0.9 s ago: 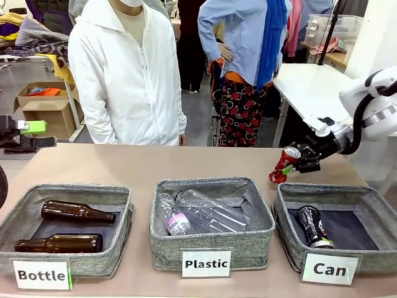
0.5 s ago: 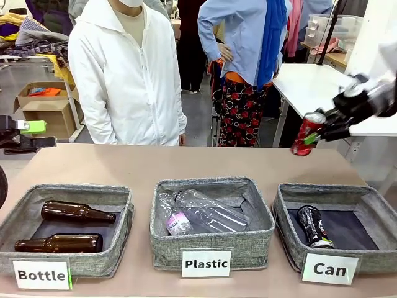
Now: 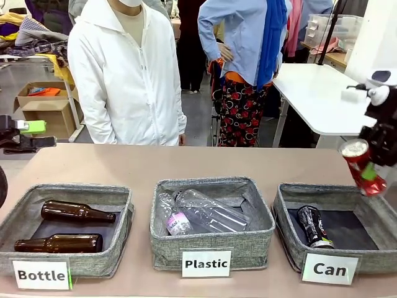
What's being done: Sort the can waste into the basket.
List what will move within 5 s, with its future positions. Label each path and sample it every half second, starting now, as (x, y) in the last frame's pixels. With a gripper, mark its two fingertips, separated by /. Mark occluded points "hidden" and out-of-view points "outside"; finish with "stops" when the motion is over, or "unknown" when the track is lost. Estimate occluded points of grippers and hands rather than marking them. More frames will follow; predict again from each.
crushed red can: (363, 168) (381, 194) (365, 212) (349, 229) stops
robot's right gripper: (363, 177)/(369, 182) (385, 197)/(390, 203) (378, 179)/(388, 197) (375, 180)/(387, 198) (366, 168)/(375, 190) (324, 139)/(325, 148) (322, 137)/(323, 145) (318, 133)/(319, 141) (313, 148)/(314, 151) (309, 161)/(319, 150) (293, 149)/(293, 129)

